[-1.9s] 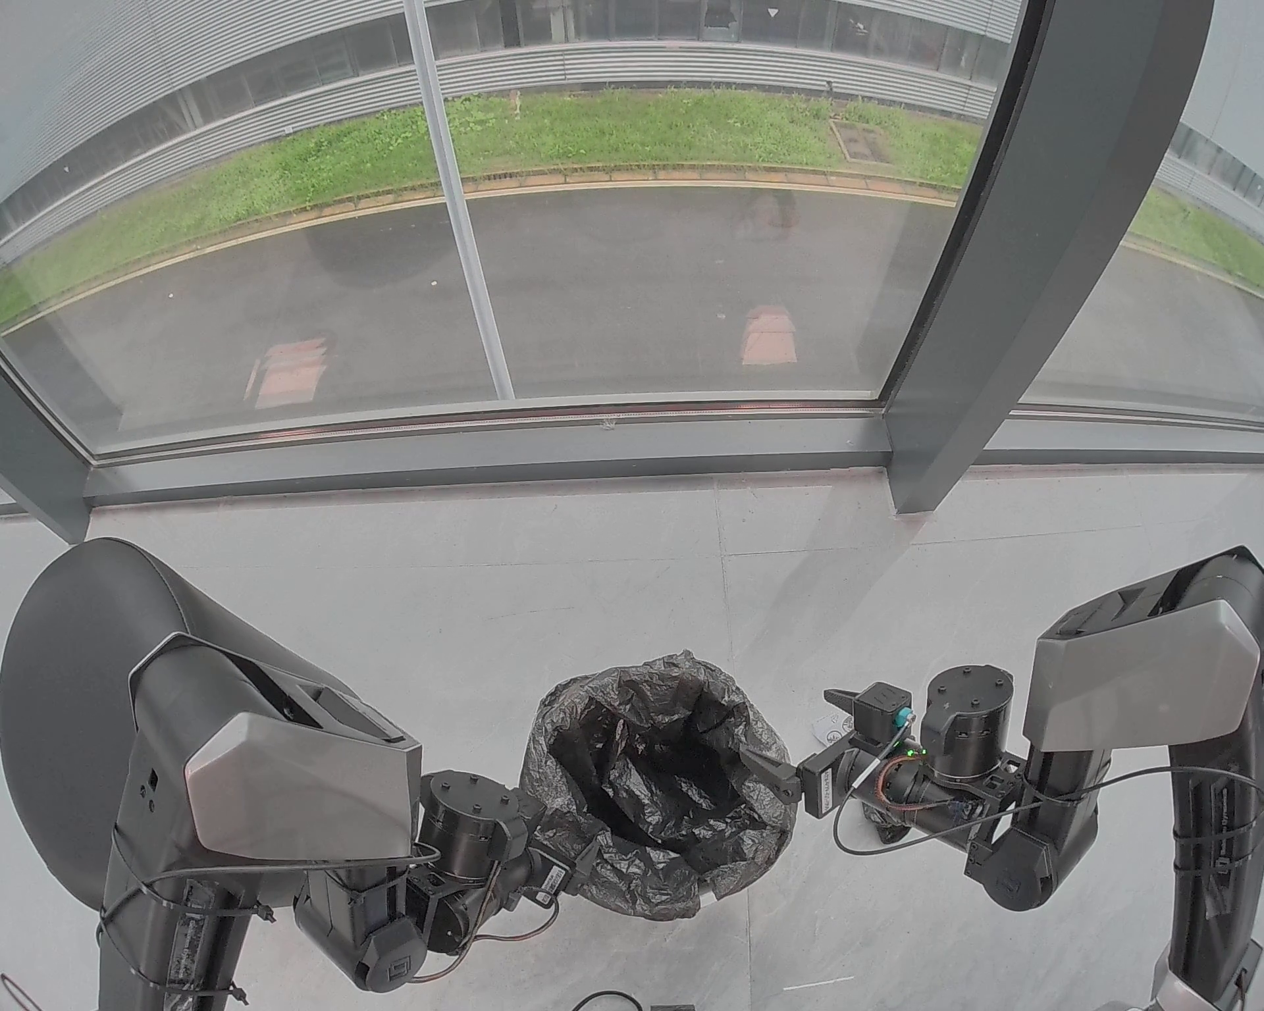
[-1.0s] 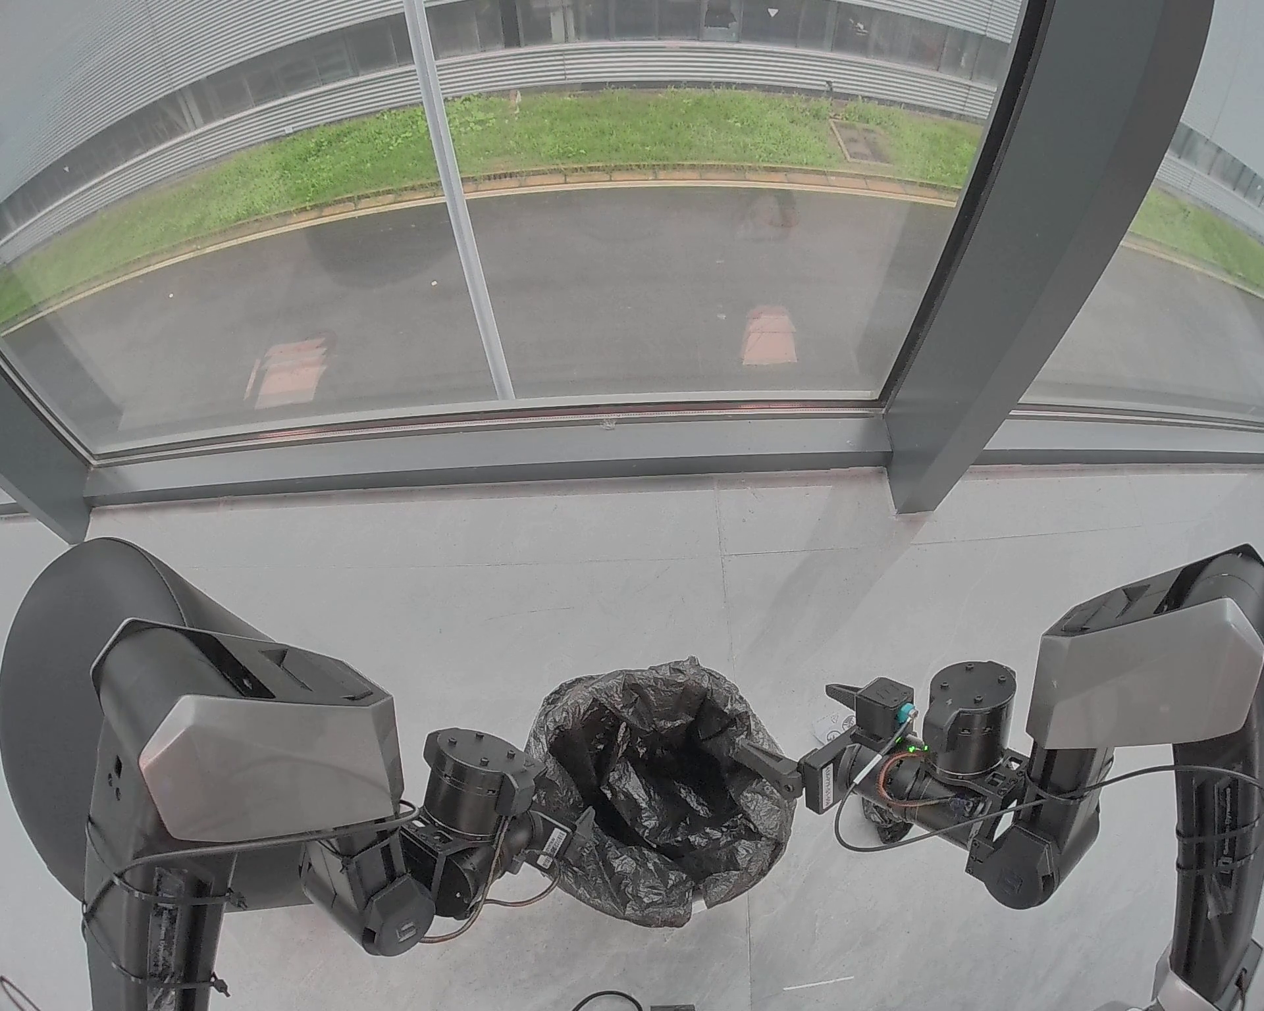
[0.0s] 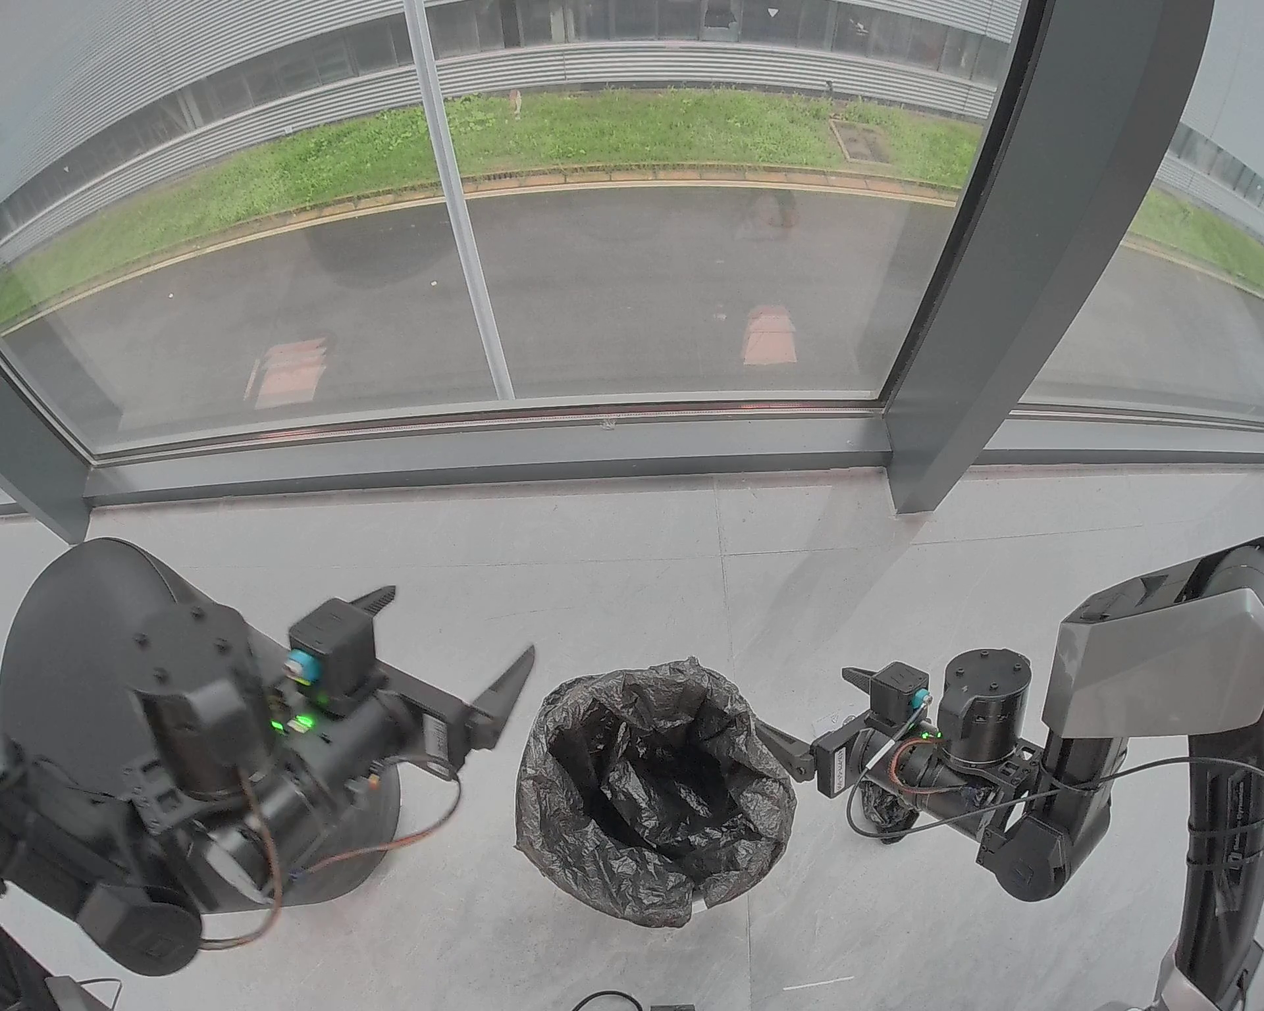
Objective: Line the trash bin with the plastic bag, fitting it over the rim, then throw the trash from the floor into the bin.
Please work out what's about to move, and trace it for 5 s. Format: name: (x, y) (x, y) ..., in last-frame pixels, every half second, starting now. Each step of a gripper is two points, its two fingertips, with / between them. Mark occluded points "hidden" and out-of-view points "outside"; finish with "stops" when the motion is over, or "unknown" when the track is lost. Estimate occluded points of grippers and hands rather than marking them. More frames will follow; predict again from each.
robot's left gripper: (404, 602)/(533, 659) (135, 636)/(239, 665) (33, 734)/(117, 745) (33, 841)/(111, 854) (40, 846)/(113, 869) (43, 851)/(114, 877) (56, 864)/(130, 890) stops
robot's right gripper: (763, 723)/(845, 676) (825, 642)/(912, 604) (856, 616)/(943, 584) (847, 612)/(935, 579) (837, 598)/(925, 564) (832, 585)/(920, 549) (799, 576)/(881, 543) (794, 582)/(865, 546) (784, 587)/(851, 551) (777, 645)/(839, 607) (779, 666)/(840, 628)

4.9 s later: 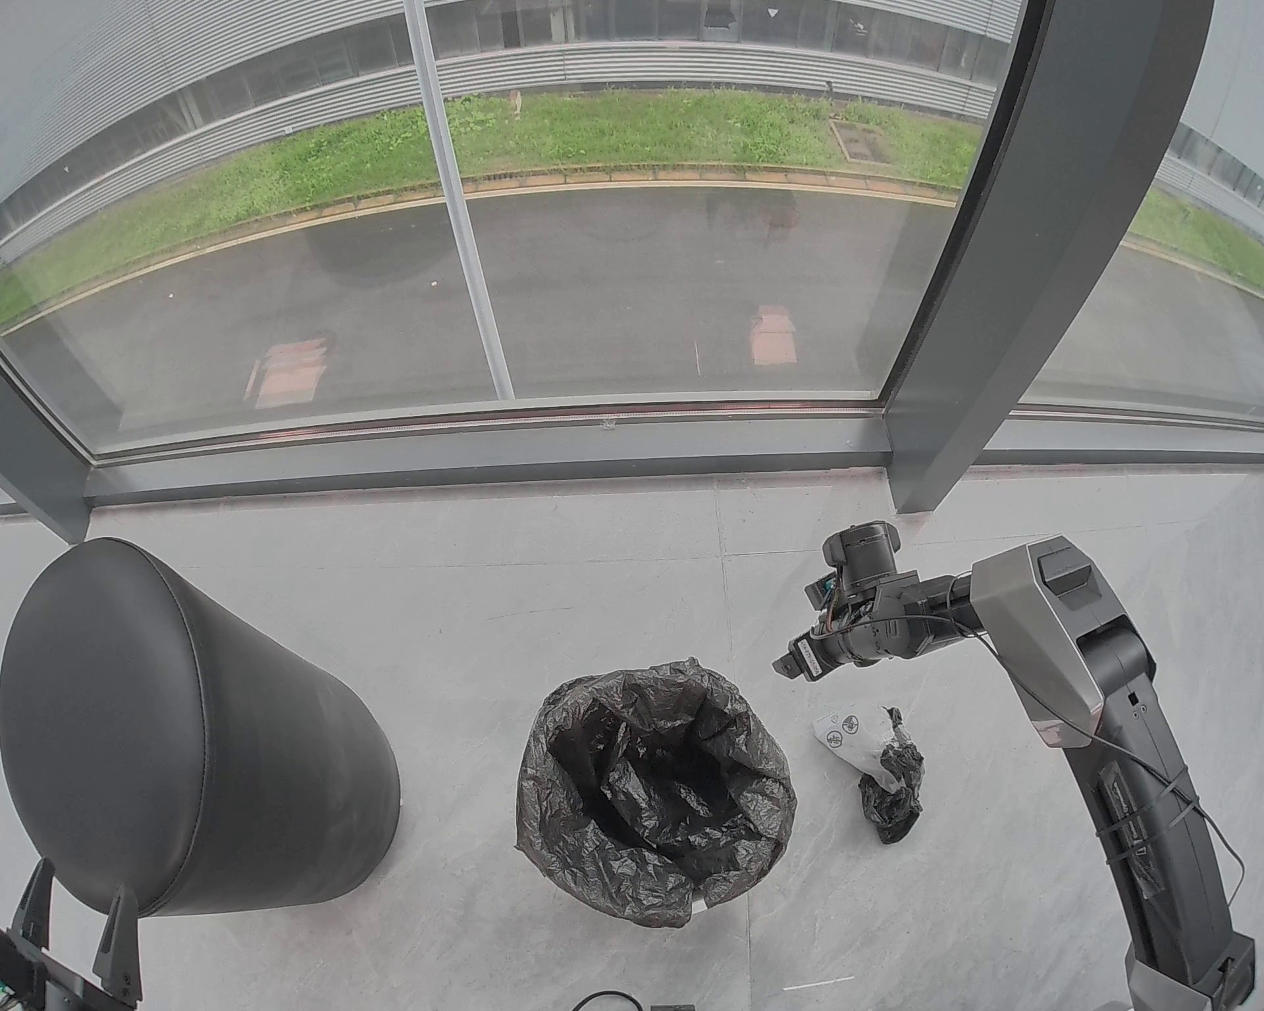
crumpled black and white plastic trash: (877, 772) (877, 772) (877, 772) (877, 772) (877, 772) (877, 772) (874, 775) (873, 774) (879, 740) (885, 661) (823, 612)
robot's right gripper: (778, 664)/(840, 626) (784, 685)/(844, 647) (805, 718)/(863, 679) (812, 730)/(869, 690) (825, 736)/(881, 694) (834, 753)/(888, 708) (843, 754)/(882, 720) (859, 739)/(864, 735) (863, 701)/(867, 698) (868, 615)/(874, 611) (837, 501)/(843, 498)

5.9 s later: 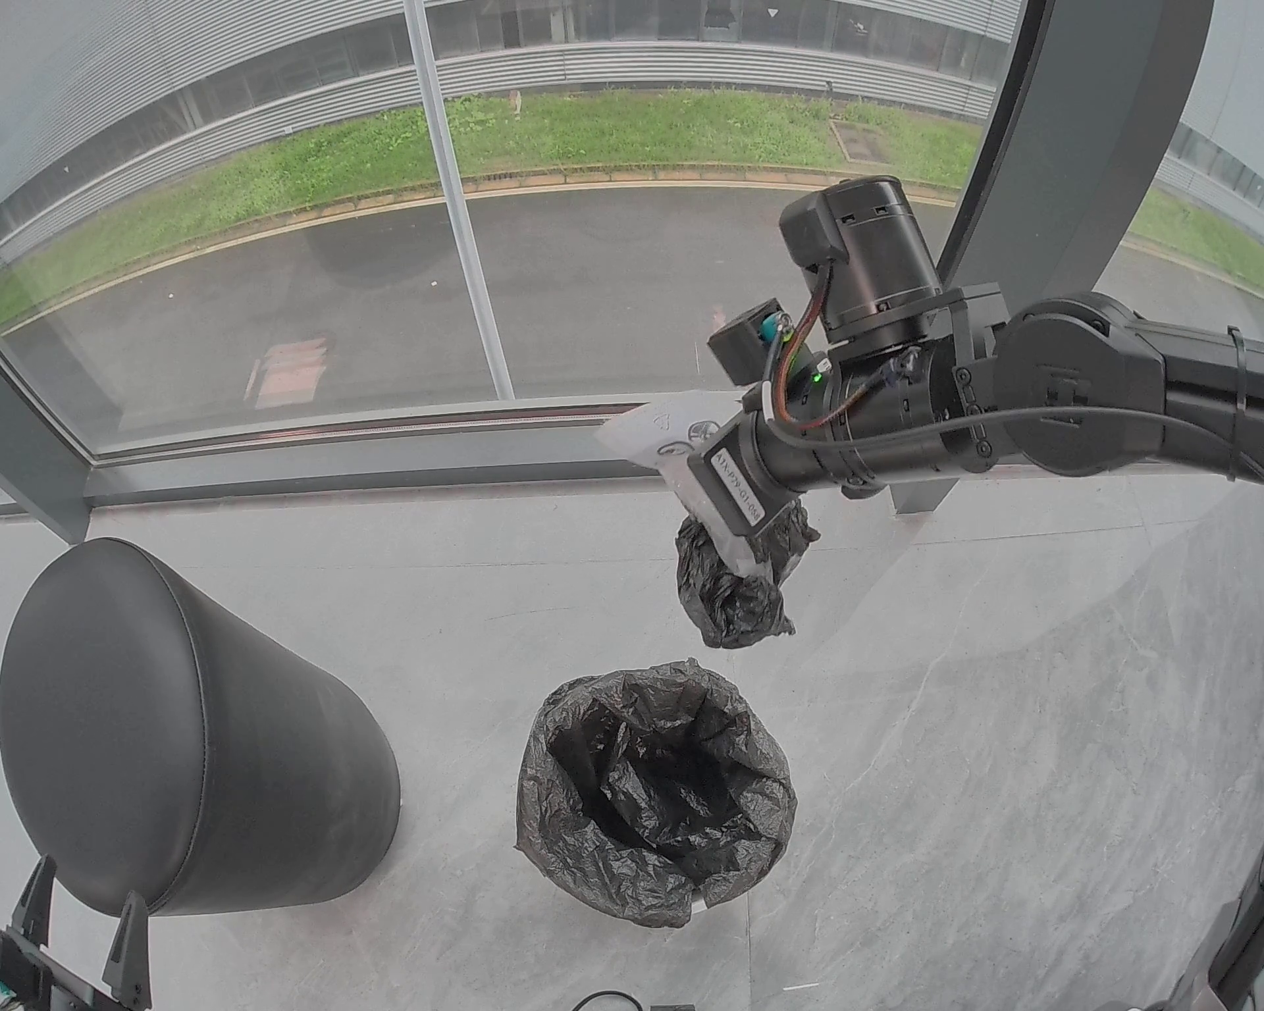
crumpled black and white plastic trash: (711, 523) (646, 577) (609, 633) (586, 697) (611, 757) (629, 785) (658, 791) (675, 787) stops
robot's right gripper: (698, 460)/(705, 453) (620, 513)/(629, 505) (602, 579)/(611, 571) (565, 635)/(574, 627) (589, 715)/(597, 708) (617, 760)/(623, 753) (579, 800)/(658, 715) (568, 809)/(648, 723) (614, 767)/(622, 759) (648, 767)/(651, 764) (672, 755)/(675, 752)

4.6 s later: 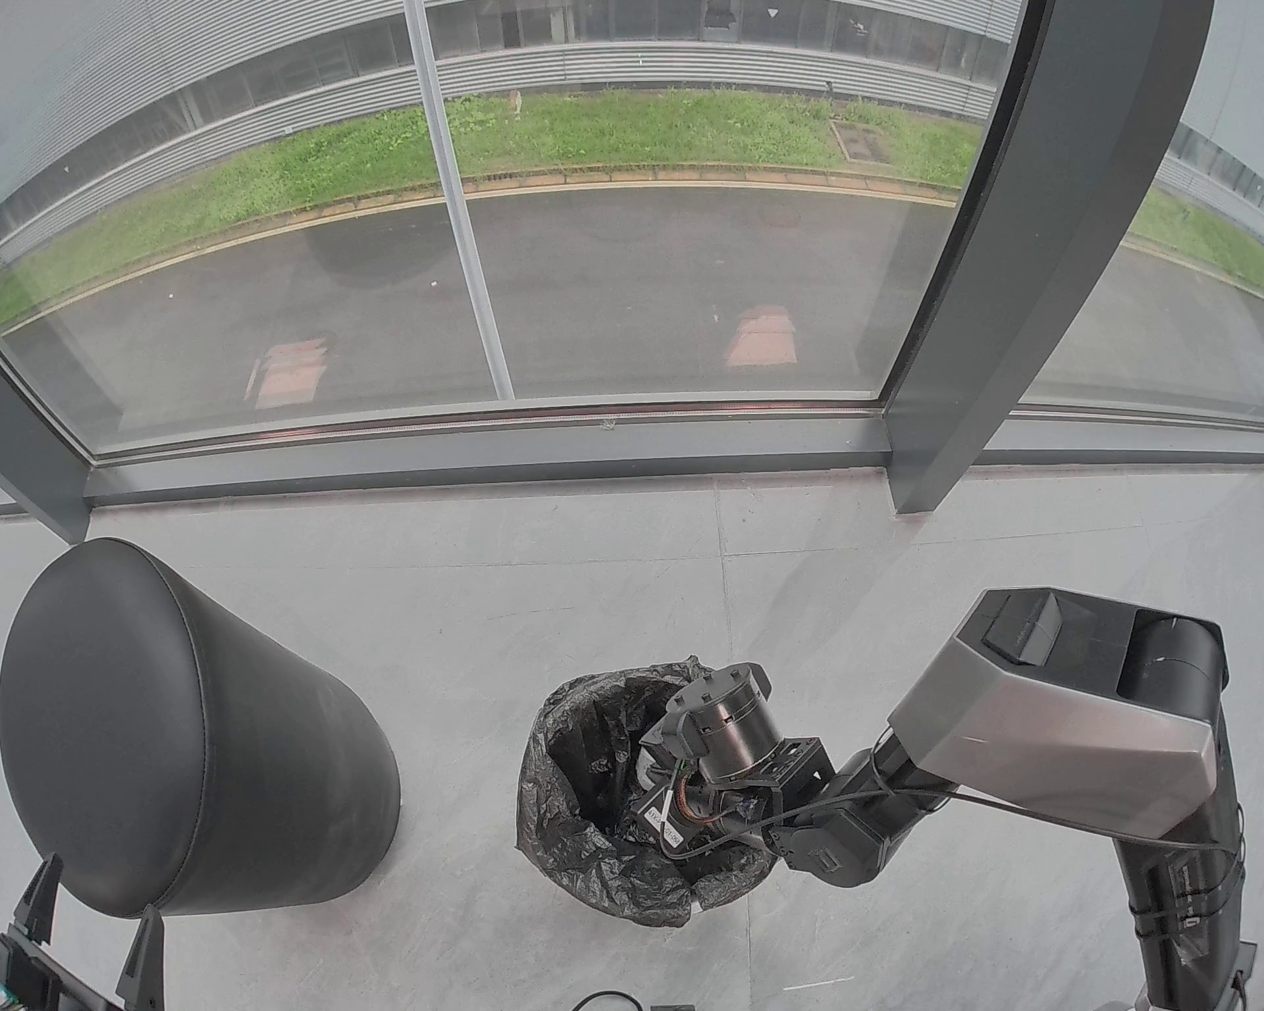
trash bin with black plastic liner: (656, 792) (656, 792) (671, 792) (688, 803) stops
robot's right gripper: (653, 769)/(656, 766) (673, 748)/(676, 746) (659, 724)/(662, 721) (646, 737)/(649, 735) (675, 772)/(677, 770) (677, 775)/(680, 773) (695, 781)/(698, 778) (749, 702)/(753, 699) (957, 591)/(961, 588) (1211, 583)/(1214, 580) outside

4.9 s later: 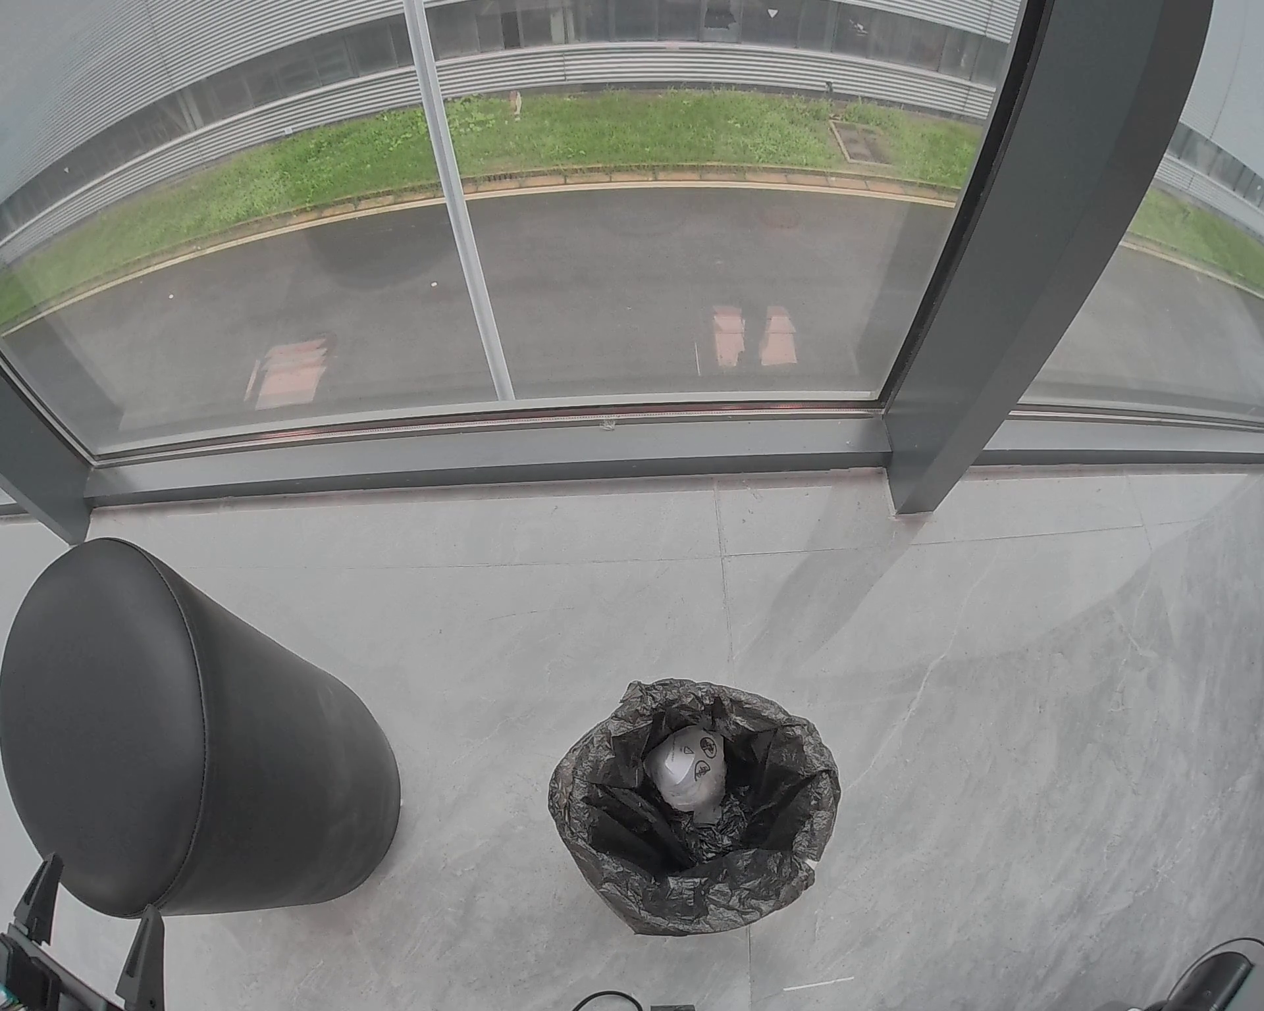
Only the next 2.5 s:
robot's right gripper: outside outside outside outside (1247, 804)/(1250, 802) (1229, 822)/(1232, 819)

